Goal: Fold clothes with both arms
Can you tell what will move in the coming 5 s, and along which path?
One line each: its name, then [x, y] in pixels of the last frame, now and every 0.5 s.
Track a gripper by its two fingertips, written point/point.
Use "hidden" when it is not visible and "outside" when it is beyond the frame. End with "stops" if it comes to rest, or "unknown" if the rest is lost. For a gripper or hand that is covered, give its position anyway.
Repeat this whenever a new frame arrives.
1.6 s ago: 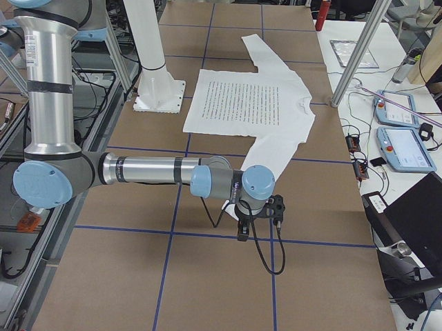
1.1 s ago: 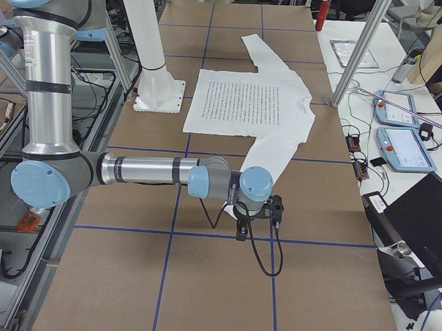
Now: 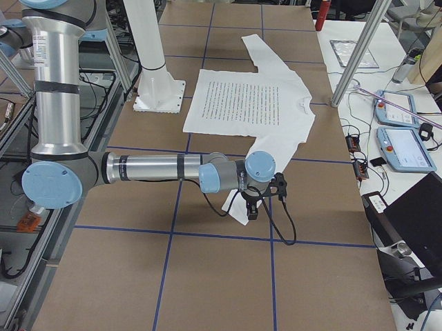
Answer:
white long-sleeve shirt with printed text: [258, 114] [258, 114] [258, 114] [258, 114] [258, 114] [258, 113] [258, 113] [258, 112] [258, 111] [258, 108] [258, 103]
robot's right gripper: [247, 191]/[249, 214] [245, 200]/[248, 220] [244, 201]/[246, 221] [241, 206]/[242, 225] [239, 210]/[241, 225] [240, 207]/[242, 219] [242, 206]/[242, 208] [246, 203]/[246, 203] [249, 178]/[249, 178] [266, 135]/[266, 135] [280, 81]/[280, 82]

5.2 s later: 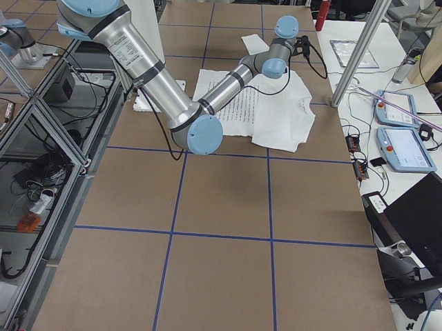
robot's left gripper: outside outside outside outside outside outside outside outside outside outside/[257, 3] [254, 10]/[254, 14]
robot's right gripper: [280, 69]/[280, 69] [269, 59]/[269, 59] [263, 66]/[263, 66] [257, 64]/[257, 64] [250, 62]/[250, 62] [249, 65]/[249, 65] [255, 67]/[255, 67] [251, 68]/[251, 70] [249, 63]/[252, 73] [257, 70]/[259, 81] [262, 87]/[265, 100]

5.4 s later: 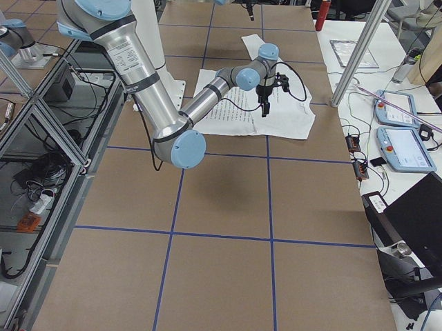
robot's left gripper: [251, 16]/[252, 20] [251, 19]/[252, 24] [253, 23]/[254, 29] [252, 28]/[252, 34] [250, 30]/[250, 37] [250, 31]/[250, 37] [250, 32]/[250, 38] [249, 33]/[250, 38] [249, 35]/[249, 39] stops
robot's right gripper: [260, 103]/[263, 116] [252, 116]/[256, 130] stops

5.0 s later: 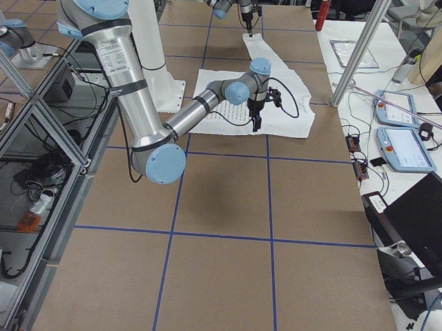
robot's left gripper: [250, 37]/[250, 37] [254, 35]/[254, 35] [263, 35]/[263, 35] [272, 40]/[272, 40] [262, 50]/[262, 50] [256, 57]/[256, 57] [262, 68]/[262, 68] [257, 90]/[257, 90] [247, 98]/[247, 98] [242, 102]/[242, 102] [239, 103]/[240, 104]
robot's right gripper: [251, 117]/[254, 131] [247, 123]/[250, 137] [241, 133]/[244, 148] [238, 142]/[241, 157] [238, 144]/[241, 159] stops

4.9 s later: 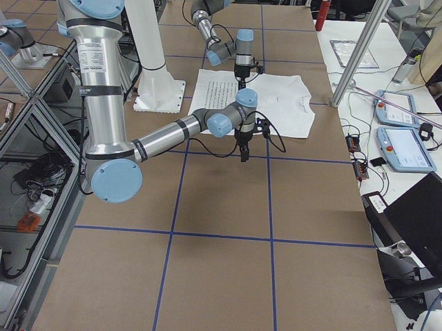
robot's left gripper: [240, 103]/[240, 103] [238, 101]/[239, 103] [241, 93]/[242, 96] [240, 74]/[240, 77] [234, 53]/[233, 57] [232, 47]/[231, 52] stops
robot's right gripper: [240, 146]/[243, 161] [241, 146]/[244, 161] [243, 138]/[245, 154] [230, 124]/[230, 139] [208, 116]/[206, 130] [193, 119]/[191, 131] [192, 122]/[189, 133] [192, 124]/[190, 133] stops

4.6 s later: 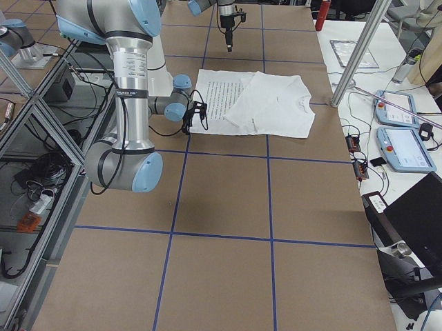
robot's left gripper: [231, 47]/[230, 52] [231, 47]/[230, 52] [231, 48]/[230, 52] [230, 48]/[229, 53] [213, 58]/[213, 64] [204, 63]/[205, 69] [204, 65]/[205, 71] [201, 67]/[202, 73] stops
robot's right gripper: [190, 127]/[188, 134] [189, 128]/[188, 134] [188, 129]/[188, 131] [189, 126]/[188, 127] [190, 121]/[190, 122] [192, 120]/[192, 120] stops

